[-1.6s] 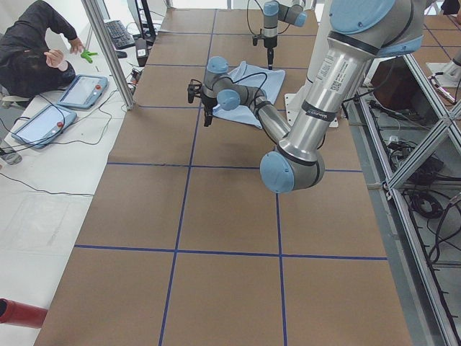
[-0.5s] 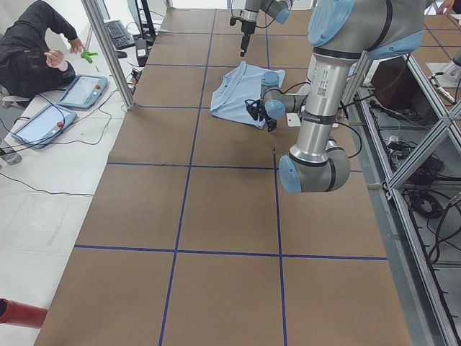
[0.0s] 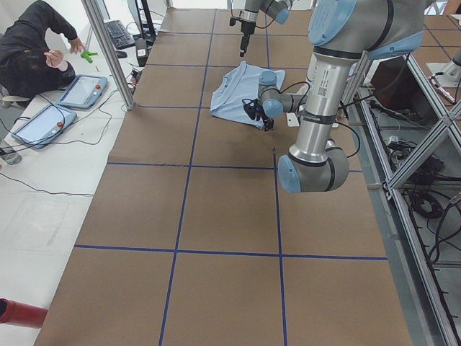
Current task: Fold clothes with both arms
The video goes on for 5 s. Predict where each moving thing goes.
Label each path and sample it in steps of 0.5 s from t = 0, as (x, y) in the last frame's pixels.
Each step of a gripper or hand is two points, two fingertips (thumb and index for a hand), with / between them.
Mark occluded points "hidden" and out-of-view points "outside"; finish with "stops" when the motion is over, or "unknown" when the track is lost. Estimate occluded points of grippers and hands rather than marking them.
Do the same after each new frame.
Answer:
light blue shirt: (246, 94) (246, 94) (246, 94) (243, 95) (241, 96) (232, 102) (224, 105) (217, 107) (210, 110) stops
grabber stick with green claw: (89, 46) (89, 46) (89, 46) (89, 46) (89, 46) (89, 46) (89, 46) (89, 46) (88, 46) (84, 47) (73, 46)
hand on the left: (50, 50)/(44, 53) (50, 50)/(44, 53) (50, 50)/(45, 53) (49, 50)/(43, 53) (48, 50)/(42, 53) (48, 50)/(42, 53) (50, 52)/(47, 55) (53, 55)/(54, 58) (55, 57)/(60, 60) (54, 63)/(57, 66) (52, 66)/(56, 69)
hand on the right: (71, 52)/(76, 54) (71, 52)/(76, 54) (71, 52)/(76, 54) (70, 52)/(76, 54) (70, 52)/(76, 53) (70, 52)/(76, 53) (58, 43)/(64, 43) (44, 32)/(49, 30) (33, 24)/(38, 19) (63, 40)/(67, 38) (70, 47)/(74, 45)
robot's left gripper: (266, 131)/(258, 121) (265, 130)/(258, 121) (263, 129)/(259, 123) (259, 126)/(259, 126) (247, 126)/(247, 126) (217, 130)/(217, 130) (186, 131)/(186, 131) (168, 120)/(168, 120) (161, 118)/(161, 115) (153, 125)/(152, 111) (166, 134)/(166, 119)
robot's right gripper: (242, 57)/(244, 54) (242, 58)/(244, 54) (242, 58)/(244, 54) (242, 58)/(244, 54) (242, 58)/(244, 54) (242, 58)/(244, 54) (241, 59)/(244, 55) (241, 59)/(243, 55) (240, 59)/(242, 55) (237, 62)/(240, 58) (236, 76)/(238, 69)

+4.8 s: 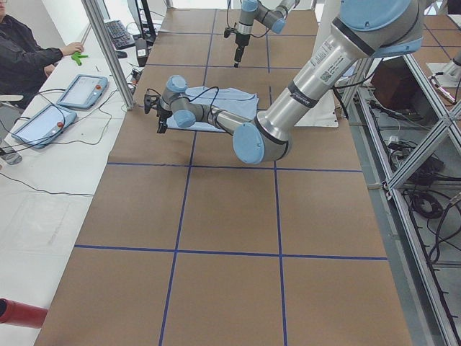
grabber stick with green claw: (81, 48) (63, 44) (45, 40) (29, 40) (19, 52) (14, 58) (19, 55) (22, 53) (24, 52) (26, 51) (28, 49)
hand on the right: (79, 50)/(84, 48) (58, 42)/(62, 40) (36, 35)/(40, 32) (18, 32)/(23, 29) (11, 40)/(16, 39) (5, 39)/(10, 38) (4, 20)/(5, 16) (4, 9)/(4, 4) (8, 7)/(9, 2) (11, 5)/(14, 1) (14, 5)/(18, 1)
robot's left gripper: (159, 132)/(159, 117) (173, 133)/(173, 117) (181, 133)/(181, 117) (184, 134)/(184, 118) stops
robot's right gripper: (236, 68)/(239, 63) (239, 88)/(239, 79) (250, 98)/(246, 89) (254, 100)/(248, 92) (254, 100)/(251, 96) (253, 99)/(251, 96) (250, 96)/(250, 96) (248, 88)/(248, 88) (252, 78)/(252, 78) (243, 79)/(241, 73) (230, 85)/(228, 75)

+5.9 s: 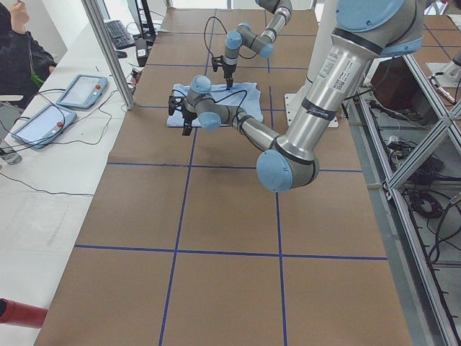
hand on the right: (17, 6)/(22, 3) (15, 6)/(20, 3) (17, 7)/(22, 3) (18, 7)/(23, 3) (20, 7)/(25, 4) (20, 9)/(25, 5) (21, 10)/(26, 7) (23, 10)/(28, 7) (24, 11)/(29, 8) stops
robot's left gripper: (184, 135)/(185, 119) (184, 134)/(185, 118) (184, 133)/(185, 117) (188, 131)/(188, 116) (205, 121)/(201, 106) (210, 119)/(206, 102) (210, 119)/(207, 102) (211, 119)/(207, 103) (211, 119)/(207, 103) (214, 121)/(210, 104) (247, 125)/(239, 111)
robot's right gripper: (228, 89)/(226, 79) (227, 88)/(224, 77) (222, 81)/(219, 71) (219, 80)/(216, 70) (218, 81)/(216, 72) (206, 87)/(204, 78) (199, 90)/(197, 80) (197, 89)/(195, 79) (194, 85)/(192, 75) (193, 82)/(191, 73) (208, 78)/(206, 71)

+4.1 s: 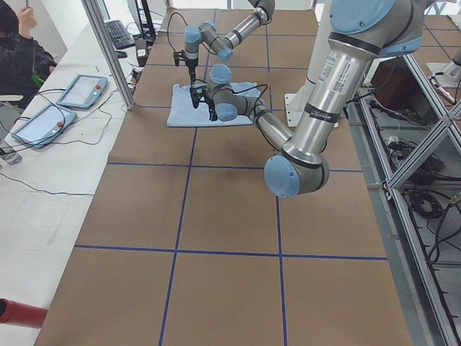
hand on the right: (24, 11)/(30, 8) (26, 11)/(31, 8) (27, 12)/(33, 9) (28, 13)/(34, 10) (30, 14)/(36, 11) (31, 15)/(37, 12) (32, 16)/(39, 14) (34, 17)/(40, 15) (35, 17)/(41, 15) stops
robot's left gripper: (211, 119)/(207, 103) (219, 122)/(214, 106) (253, 124)/(244, 111) (263, 122)/(254, 112) (263, 124)/(254, 114) (266, 125)/(257, 116) (265, 125)/(258, 118) (264, 125)/(258, 119) (261, 122)/(261, 122) (262, 120)/(261, 119) (263, 118)/(262, 118)
robot's right gripper: (193, 84)/(191, 74) (194, 82)/(192, 72) (211, 77)/(210, 70) (217, 78)/(217, 71) (217, 78)/(217, 72) (217, 79)/(217, 72) (217, 79)/(217, 72) (217, 79)/(217, 72) (217, 79)/(217, 72) (218, 80)/(219, 73) (235, 86)/(239, 80)

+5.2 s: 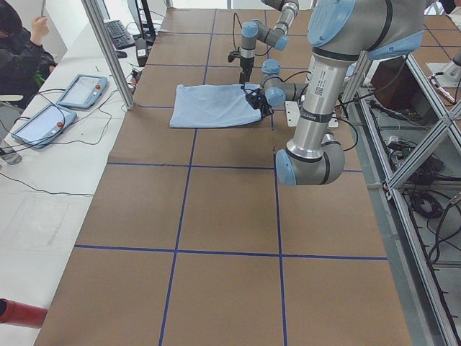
light blue shirt: (217, 106) (217, 106) (217, 106) (217, 106) (217, 106) (217, 106) (217, 106) (218, 106) (223, 107) (228, 109) (234, 111)
grabber stick with green claw: (40, 43) (42, 42) (45, 41) (47, 40) (48, 40) (49, 40) stops
hand on the right: (38, 18)/(44, 17) (41, 20)/(47, 19) (44, 23)/(50, 21) (47, 25)/(53, 24) (48, 26)/(54, 24) (49, 26)/(56, 25) (50, 27)/(57, 26) stops
robot's left gripper: (263, 118)/(262, 117) (263, 115)/(263, 114) (263, 114)/(263, 114) (263, 114)/(263, 113) (263, 114)/(263, 114) (263, 114)/(263, 114) (263, 114)/(263, 114) (263, 114)/(263, 114) (263, 114)/(263, 114) (270, 114)/(270, 113) (284, 110)/(284, 110)
robot's right gripper: (243, 89)/(248, 83) (252, 94)/(257, 85) (254, 94)/(259, 85) (257, 93)/(263, 85) (260, 95)/(265, 87) (260, 95)/(264, 87) (259, 94)/(262, 89) (259, 92)/(259, 91) (257, 92)/(257, 91) (260, 89)/(260, 89) (270, 87)/(270, 86)

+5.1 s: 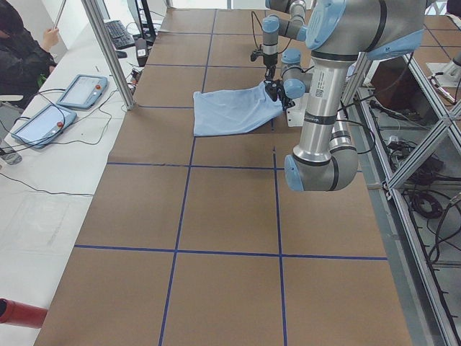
light blue shirt: (235, 111) (230, 112) (224, 113) (219, 114) (218, 113) stops
hand on the right: (52, 30)/(58, 29) (52, 31)/(59, 30) (52, 32)/(59, 31) (53, 33)/(59, 32) (52, 35)/(59, 34) (52, 37)/(58, 35) (51, 39)/(57, 37) (49, 41)/(56, 39) (48, 42)/(55, 41) (48, 44)/(54, 43) (48, 46)/(55, 45)
robot's left gripper: (284, 110)/(283, 109) (265, 109)/(264, 108) (241, 113)/(240, 112) (214, 120)/(213, 119) (185, 135)/(181, 126) (183, 133)/(179, 119) (174, 141)/(172, 125) (151, 177)/(157, 159) (137, 227)/(152, 207) (160, 254)/(175, 231) (169, 265)/(182, 241)
robot's right gripper: (270, 87)/(270, 87) (251, 86)/(251, 85) (229, 88)/(230, 88) (207, 93)/(208, 93) (187, 91)/(192, 86) (186, 89)/(193, 81) (193, 80)/(196, 70) (191, 47)/(191, 38) (202, 23)/(201, 16) (216, 15)/(214, 9) (222, 14)/(222, 8)

